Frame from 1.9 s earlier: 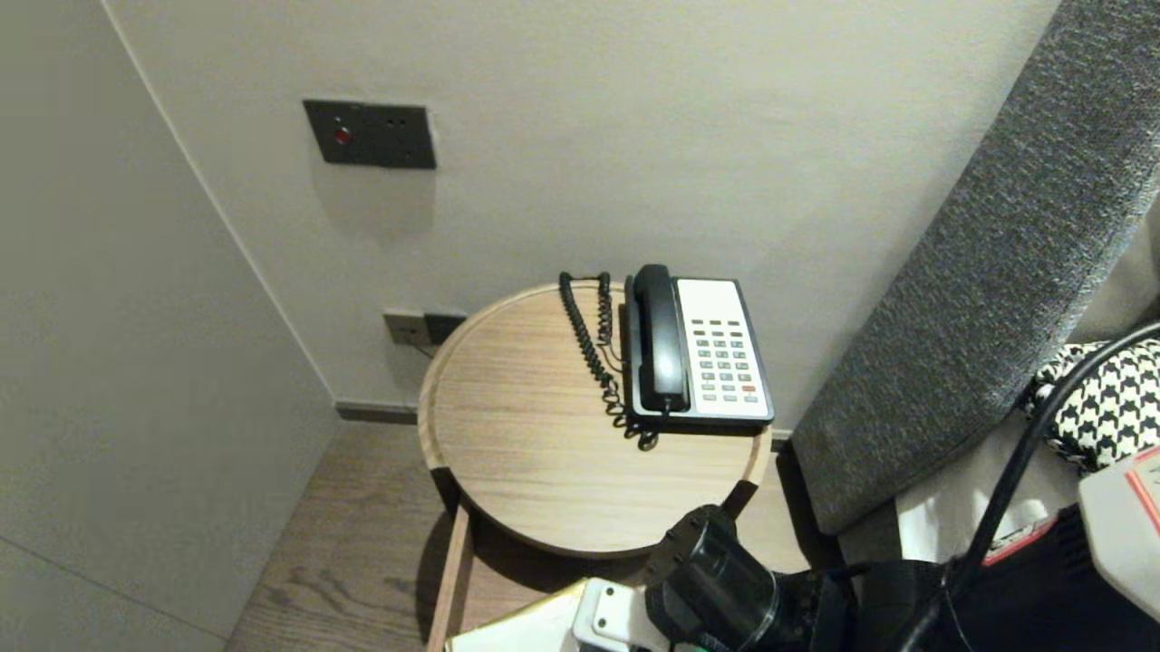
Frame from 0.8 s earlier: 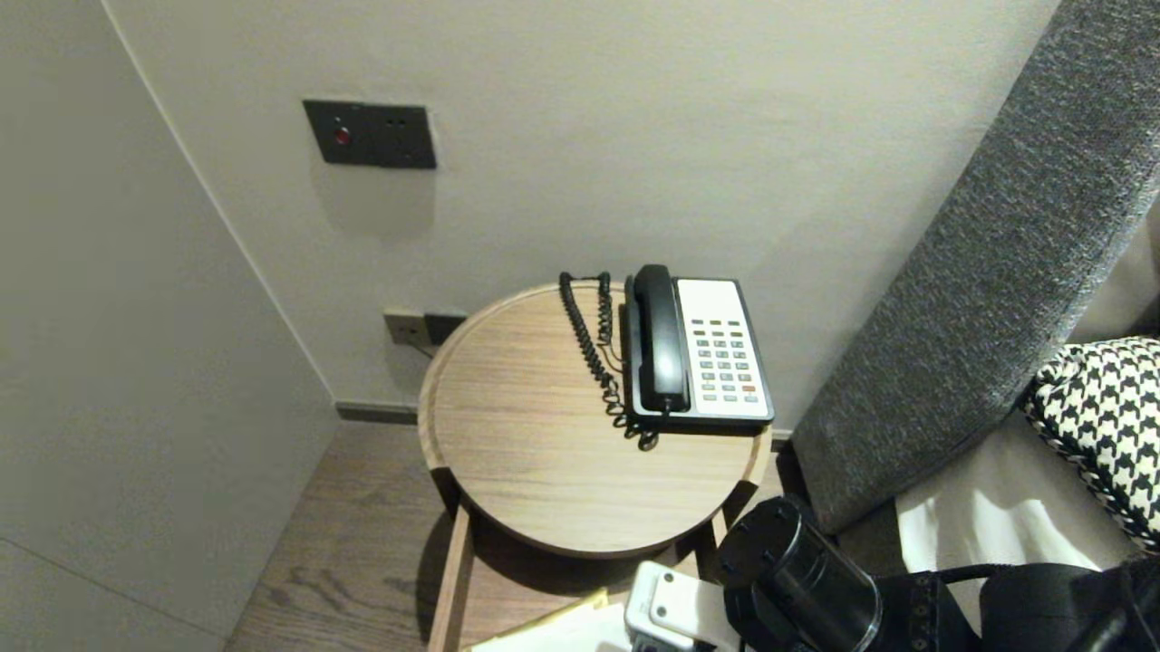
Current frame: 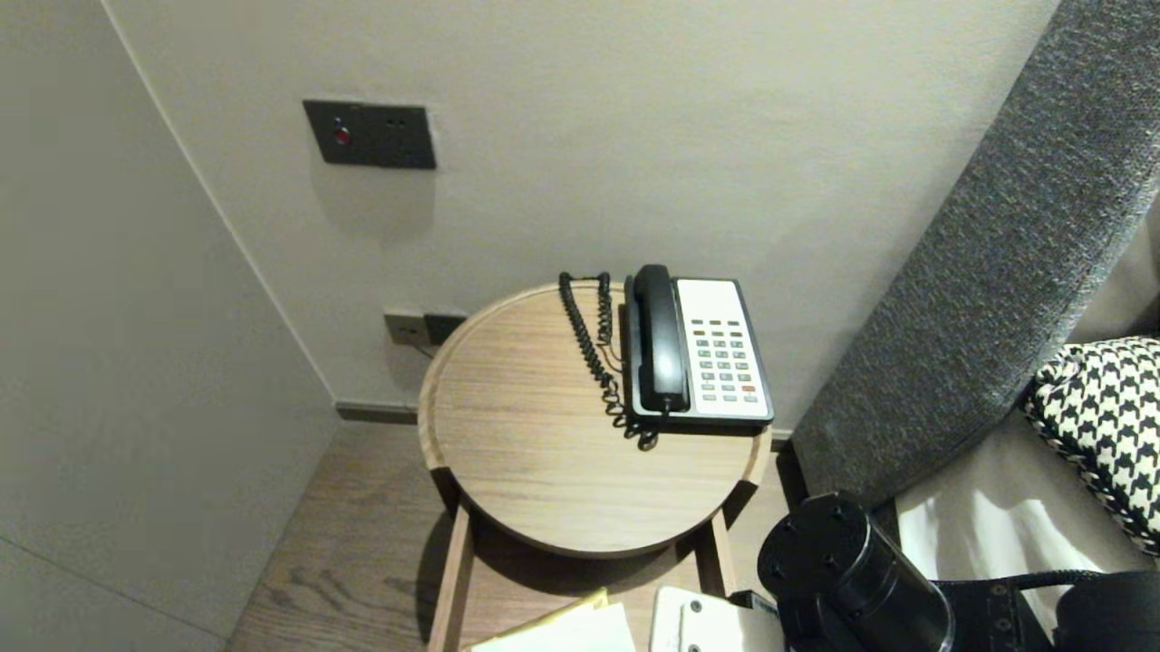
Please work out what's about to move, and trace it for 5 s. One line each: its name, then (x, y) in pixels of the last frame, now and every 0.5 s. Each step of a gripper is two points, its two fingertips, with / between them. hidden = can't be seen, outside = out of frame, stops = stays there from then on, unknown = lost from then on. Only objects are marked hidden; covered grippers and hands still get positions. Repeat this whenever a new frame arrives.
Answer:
robot's right gripper: outside/(678, 628) outside/(647, 635) outside/(620, 617) outside/(608, 614) outside/(576, 621) outside/(562, 623) outside/(597, 641) outside/(605, 618) outside/(588, 610) outside/(580, 621) outside/(574, 616)

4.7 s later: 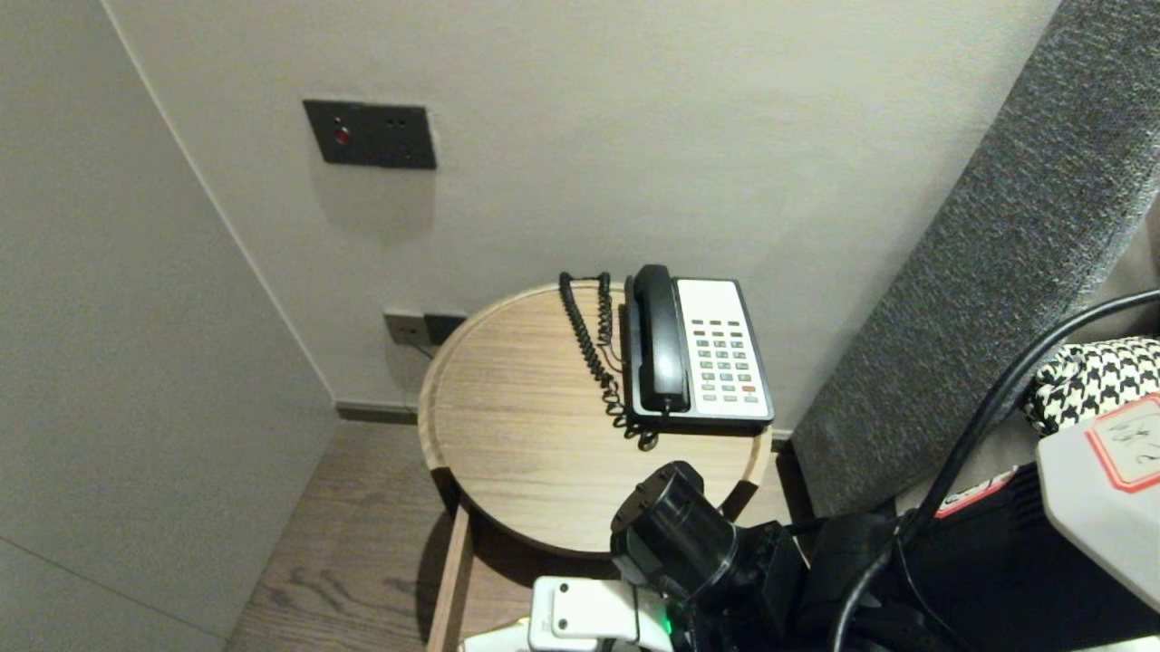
robot's right gripper: outside/(576, 619) outside/(577, 614) outside/(573, 603) outside/(568, 603) outside/(568, 616) outside/(563, 614) outside/(565, 606) outside/(558, 600) outside/(567, 613) outside/(571, 623) outside/(571, 645)

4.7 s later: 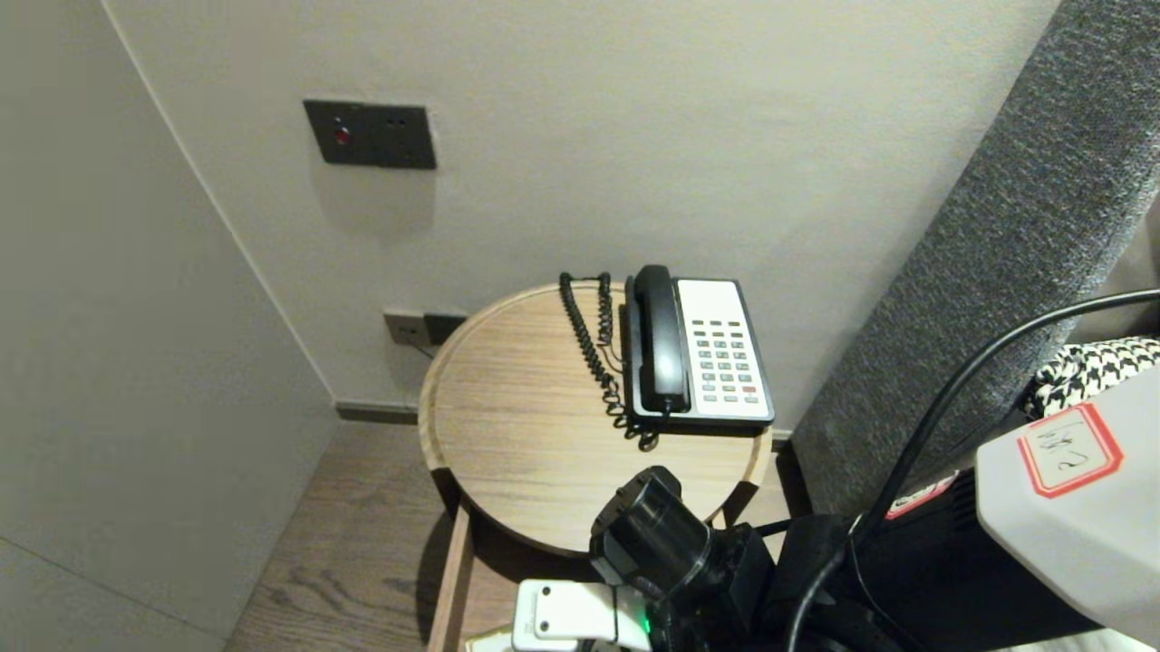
gold and white tissue pack: (553, 647) (557, 649) (563, 650) (567, 650) (570, 650) (572, 650) stops
robot's right gripper: outside/(572, 624) outside outside outside/(574, 647) outside outside outside outside/(619, 643) outside/(613, 634) outside/(602, 633) outside/(601, 642)

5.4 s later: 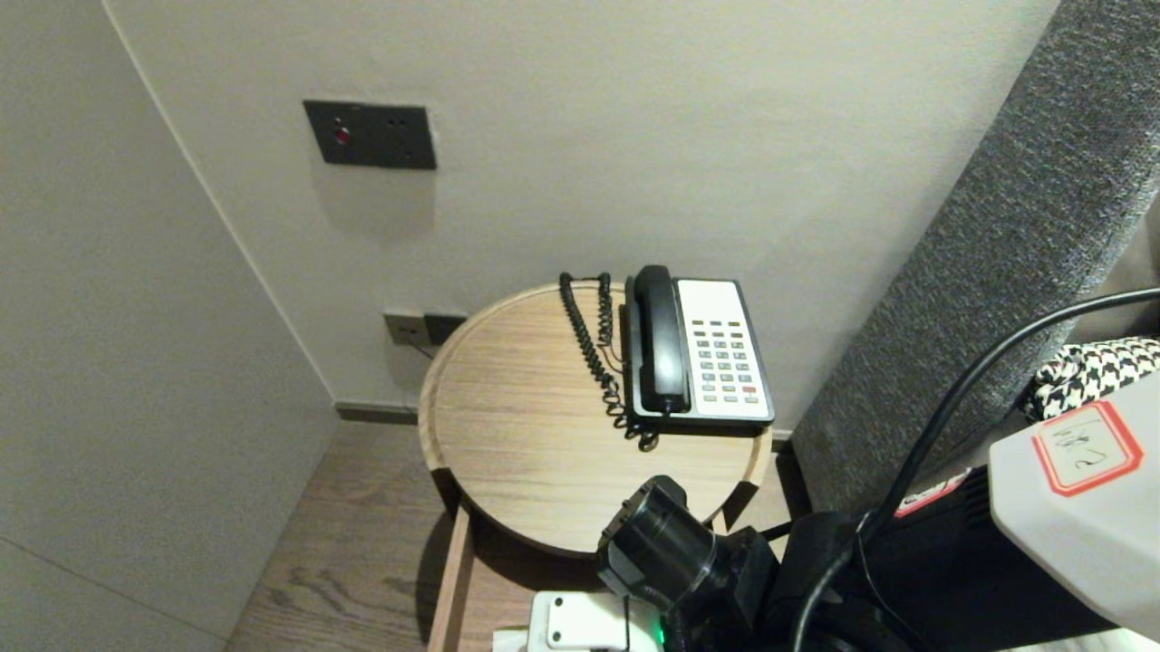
gold and white tissue pack: (576, 650) (581, 650) (588, 650) (592, 650) (608, 650) (625, 641) (616, 587) (579, 514) (542, 460) (530, 444) (531, 443)
robot's right gripper: outside outside outside outside outside outside/(644, 629) (628, 625)/(636, 547) (576, 531)/(594, 472) (539, 475)/(561, 428) (535, 454)/(557, 412) (539, 456)/(561, 414)

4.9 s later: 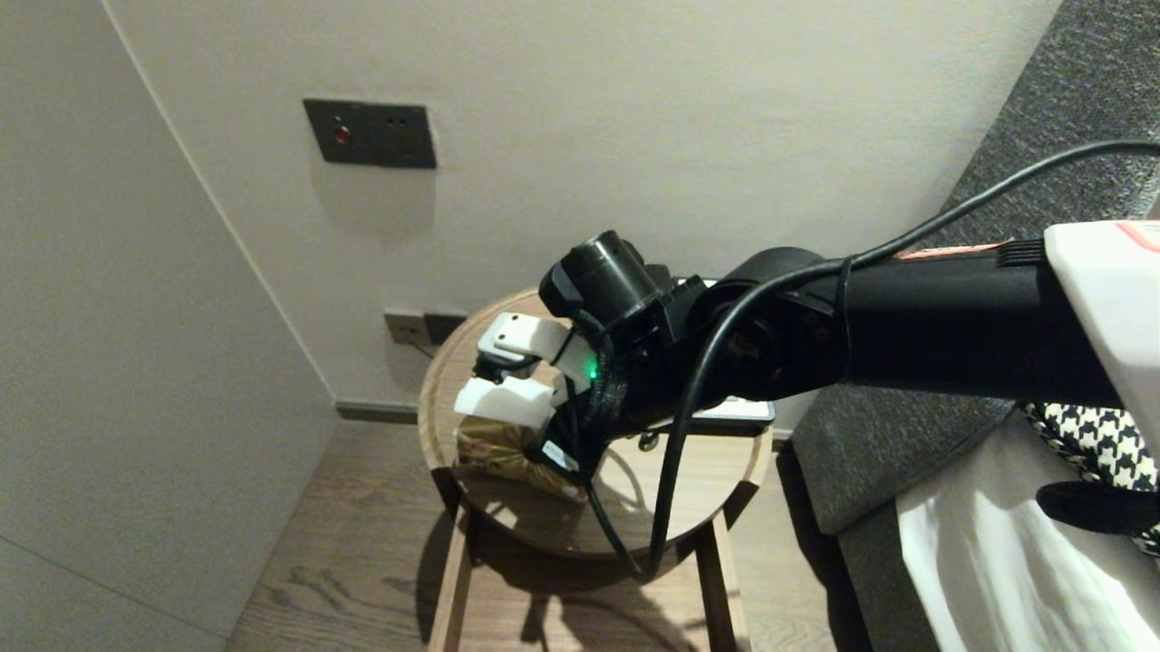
gold and white tissue pack: (526, 440) (569, 465) (617, 483) (629, 490) stops
robot's right gripper: (535, 454)/(558, 413) (574, 477)/(594, 431) (622, 503)/(640, 453) (628, 523)/(656, 443) (630, 513)/(668, 414) (649, 477)/(695, 370) (813, 398)/(842, 356) (945, 581)/(947, 578) outside outside outside

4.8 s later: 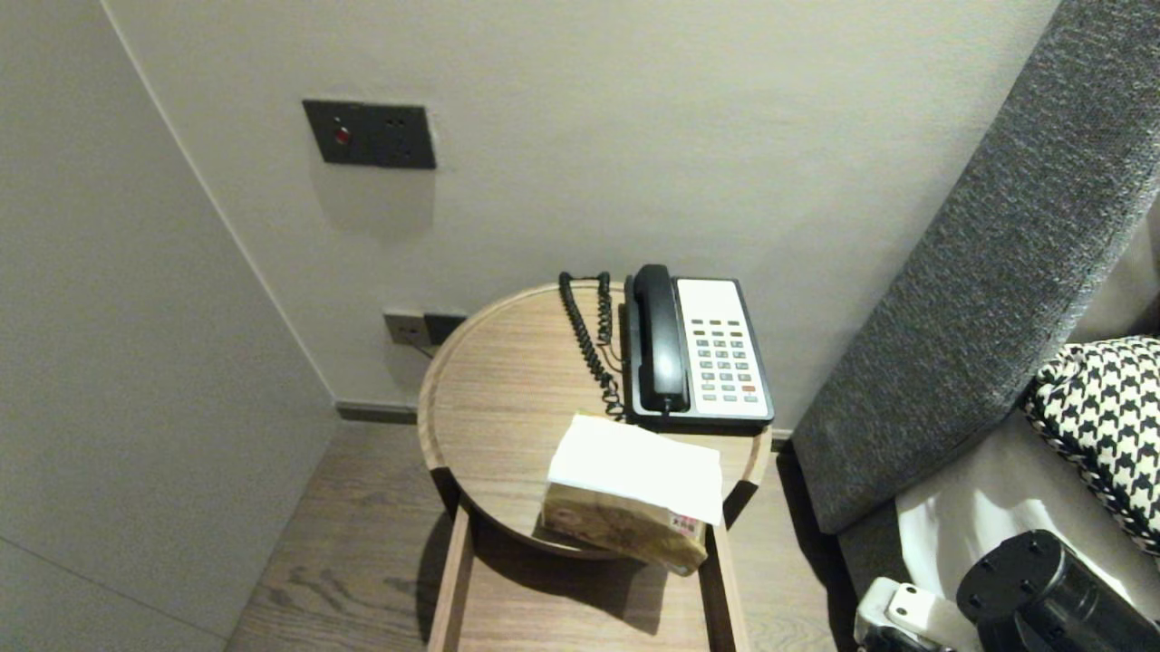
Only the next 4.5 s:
curved wooden drawer: (589, 616) (589, 616) (589, 608) (589, 595) (589, 581) (589, 558) (589, 536) stops
robot's right gripper: outside outside outside (747, 632)/(750, 629) (745, 583)/(748, 581) (738, 549)/(741, 547) (734, 520)/(737, 518) (744, 525)/(746, 524) (864, 539)/(867, 538) (1034, 463)/(1038, 463)

